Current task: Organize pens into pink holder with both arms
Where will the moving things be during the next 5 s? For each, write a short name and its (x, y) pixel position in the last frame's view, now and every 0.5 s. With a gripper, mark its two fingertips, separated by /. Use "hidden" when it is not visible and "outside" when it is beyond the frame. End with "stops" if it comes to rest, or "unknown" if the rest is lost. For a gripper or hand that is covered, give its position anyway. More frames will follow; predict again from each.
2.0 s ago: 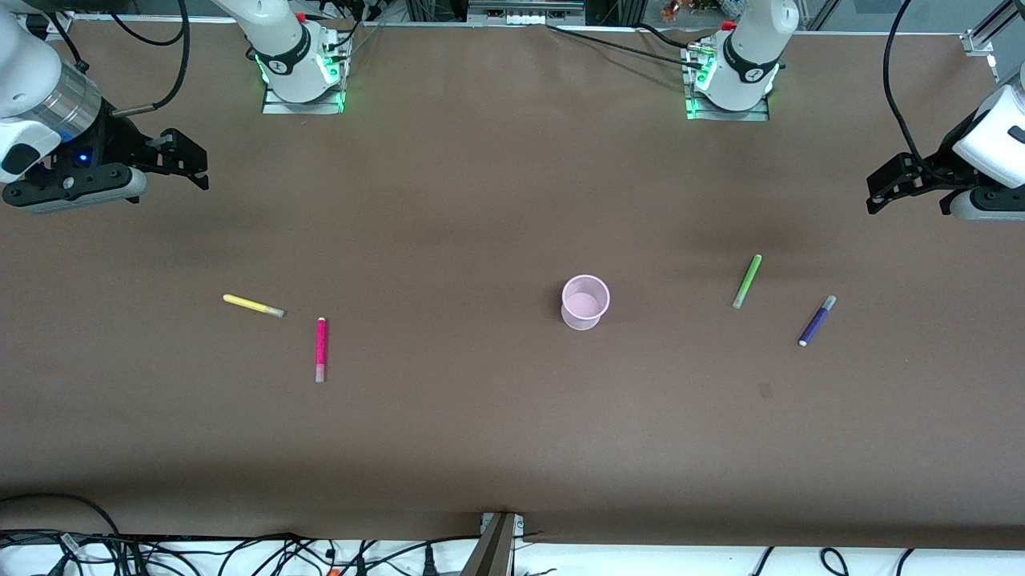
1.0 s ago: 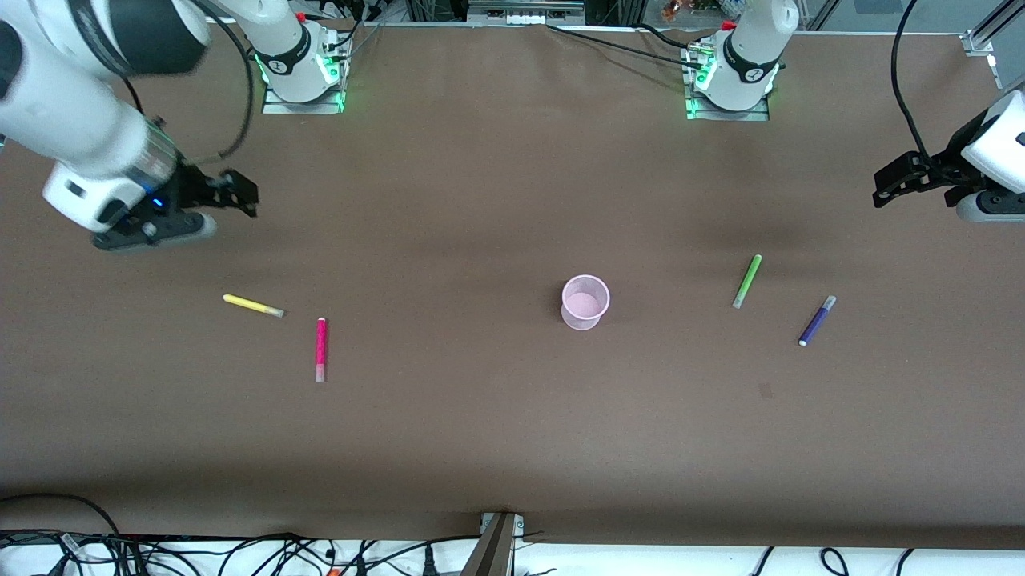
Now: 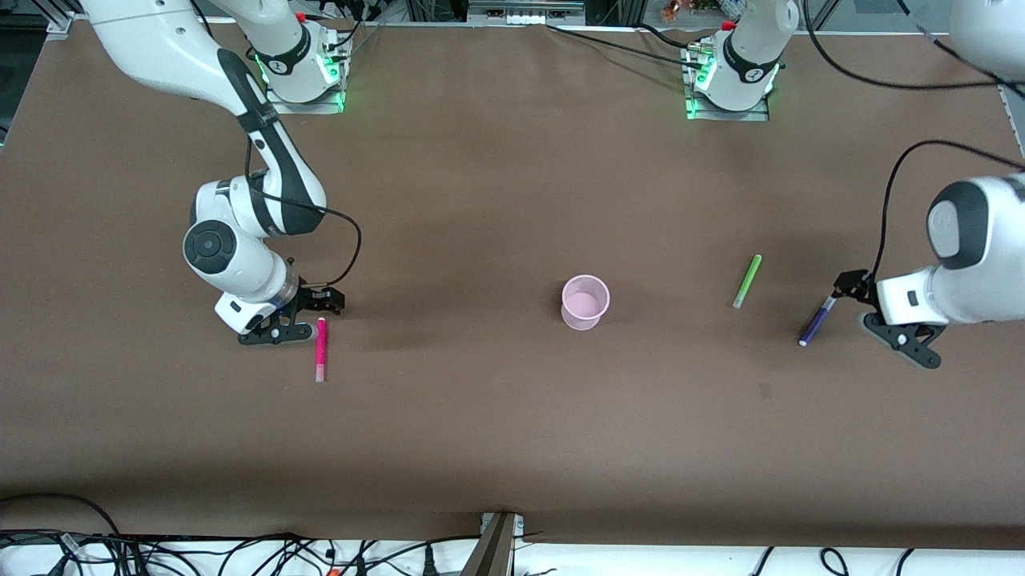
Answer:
pink pen: (320, 349) (324, 346) (329, 343) (350, 330) (419, 290) (469, 261) (430, 274) (392, 277) stops
purple pen: (817, 320) (817, 322) (817, 324) (807, 325) (772, 326) (737, 326) (691, 319) (618, 307) (601, 299) (590, 296) (582, 297)
robot's left gripper: (836, 295)/(877, 323) (796, 318)/(831, 344) (799, 326)/(818, 341) (812, 339)/(819, 345) (787, 338)/(794, 345) (727, 335)/(732, 342) (685, 320)/(687, 329) (608, 301)/(607, 311) (592, 294)/(590, 303) (581, 284)/(579, 296) (596, 272)/(590, 318)
robot's right gripper: (294, 315)/(335, 311) (308, 324)/(339, 322) (318, 325)/(326, 325) (341, 303)/(349, 303) (420, 255)/(427, 258) (484, 229)/(490, 234) (432, 250)/(438, 255) (399, 248)/(405, 253) stops

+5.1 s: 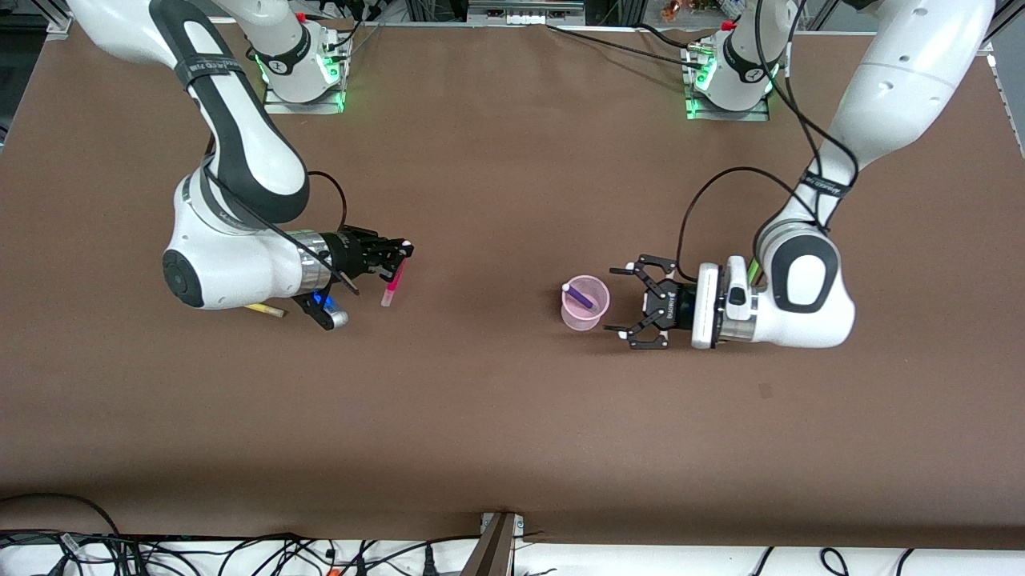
pink pen: (396, 274) (475, 265) (546, 259) (578, 262) (596, 275) (598, 289) (593, 293) stops
robot's left gripper: (608, 273)/(602, 324) (640, 250)/(638, 301) (668, 251)/(680, 294) (723, 270)/(759, 304) (800, 271)/(858, 302) (859, 210)/(928, 238) (908, 215)/(980, 234) (917, 206)/(990, 221) (896, 203)/(968, 219) (888, 202)/(958, 215) (891, 198)/(961, 210)
robot's right gripper: (403, 245)/(409, 250) (491, 240)/(495, 246) (568, 234)/(571, 242) (596, 241)/(598, 249) (621, 257)/(623, 265) (626, 269)/(628, 277) (627, 268)/(628, 276) (617, 267)/(622, 297) (583, 273)/(599, 314) (497, 277)/(527, 308) (366, 236)/(409, 248)

